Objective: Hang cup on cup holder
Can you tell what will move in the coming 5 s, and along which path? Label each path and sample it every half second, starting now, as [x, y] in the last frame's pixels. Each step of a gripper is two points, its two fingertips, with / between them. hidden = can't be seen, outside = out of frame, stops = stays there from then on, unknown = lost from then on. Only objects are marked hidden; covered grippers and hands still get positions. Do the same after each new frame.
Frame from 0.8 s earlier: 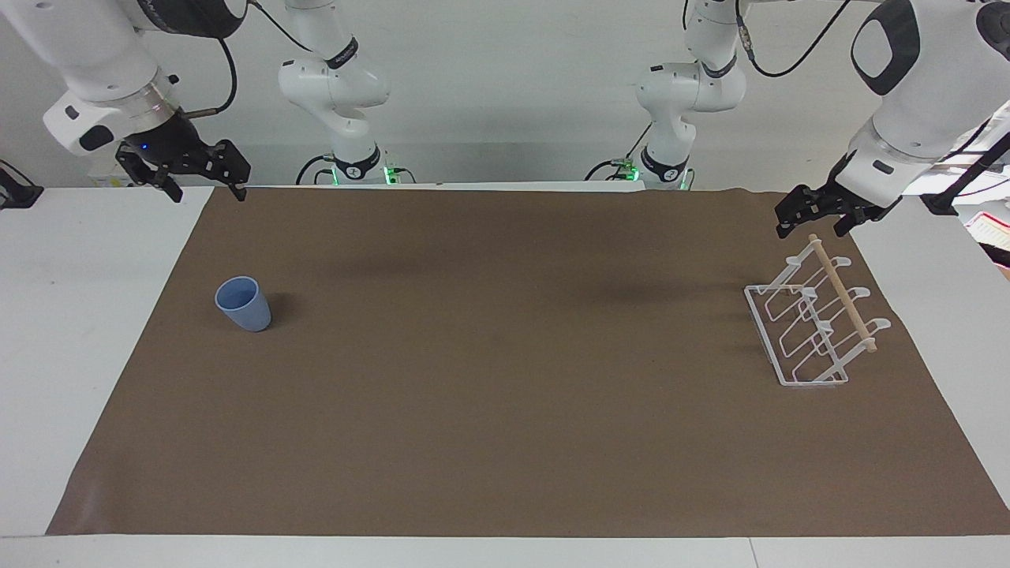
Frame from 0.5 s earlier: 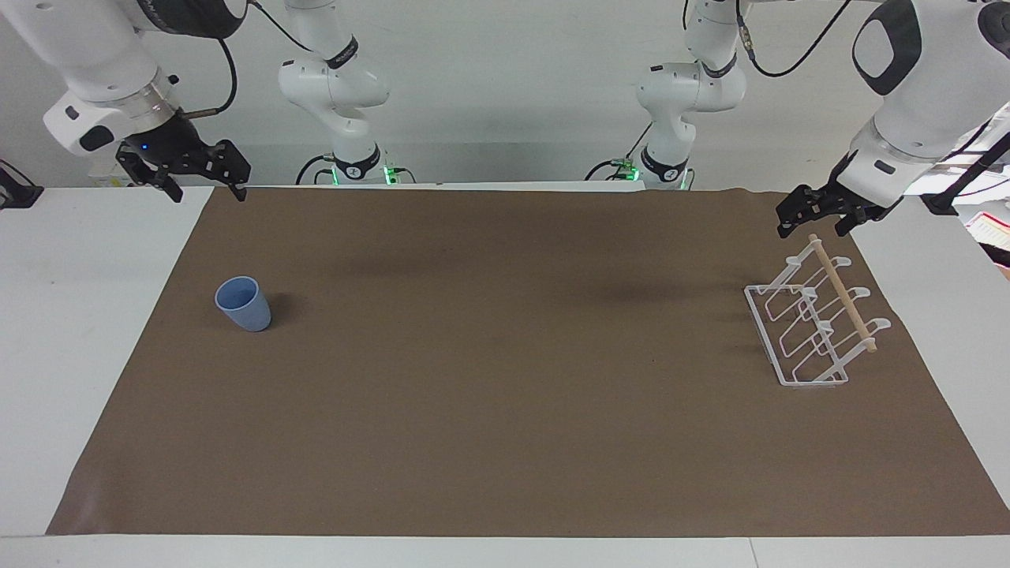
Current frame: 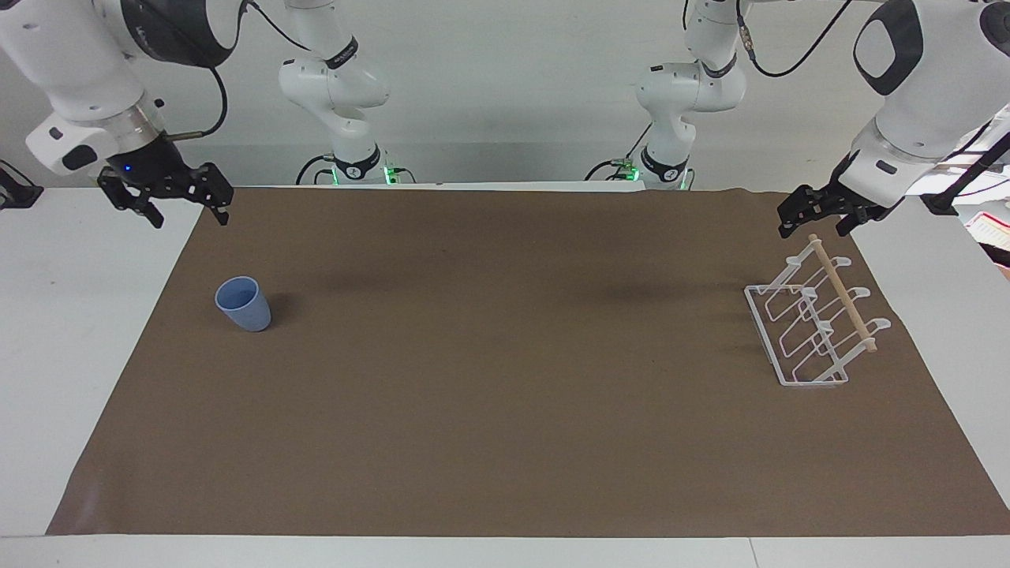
blue plastic cup: [243, 303] [243, 303] [243, 303] [243, 303] [245, 294] [298, 271] [397, 248] [495, 237] [558, 234] [588, 228] [594, 227]
robot's left gripper: [786, 232]/[840, 229] [787, 232]/[840, 229] [784, 232]/[837, 230] [782, 231]/[836, 229] [782, 228]/[835, 225] [763, 228]/[807, 216] [734, 227]/[752, 198] [716, 207]/[709, 164] [659, 193]/[649, 147] [624, 225]/[615, 181] [607, 243]/[601, 199]
robot's right gripper: [163, 221]/[224, 219] [159, 280]/[212, 275] [184, 300]/[231, 294] [209, 313]/[240, 309] [227, 311]/[229, 310] [286, 280]/[288, 279] [398, 260]/[399, 258] [486, 254]/[487, 253] [551, 244]/[552, 243] [583, 237]/[585, 236] [583, 238]/[584, 237]

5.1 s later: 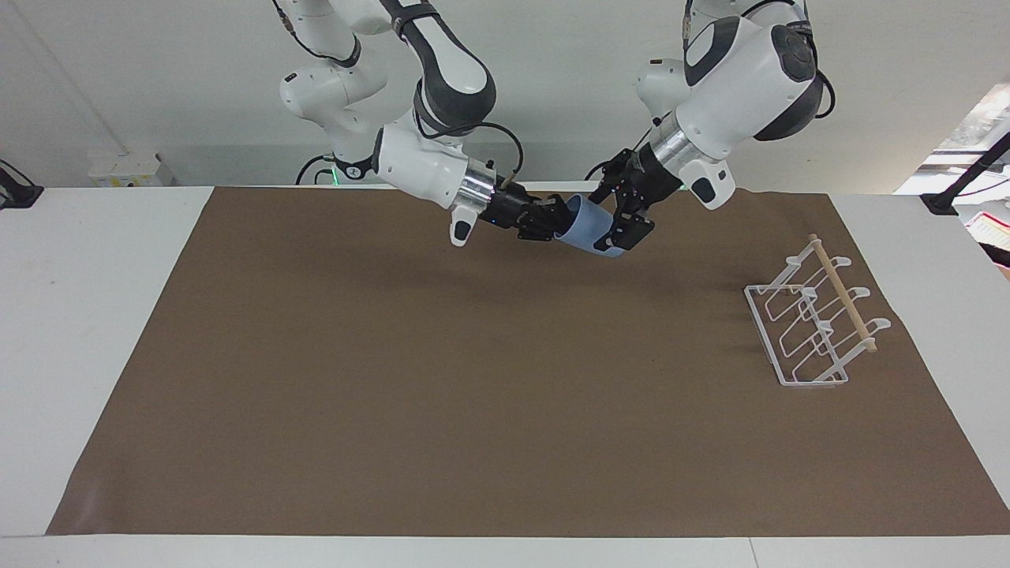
blue plastic cup: [593, 227] [593, 227] [593, 224] [642, 241] [724, 263] [781, 288] [837, 300] [838, 314] [822, 332] [804, 339] [802, 339]
robot's left gripper: [600, 247]/[593, 204] [581, 253]/[578, 217] [577, 250]/[574, 214] [638, 266]/[635, 231] [720, 283]/[718, 246] [796, 315]/[790, 274] [845, 323]/[831, 282] [850, 335]/[835, 296] [843, 350]/[828, 310] [854, 342]/[833, 296] [884, 295]/[873, 243]
robot's right gripper: [583, 238]/[584, 237] [581, 239]/[582, 239] [566, 247]/[579, 240] [391, 278]/[413, 264] [251, 251]/[299, 246] [184, 197]/[244, 196] stops

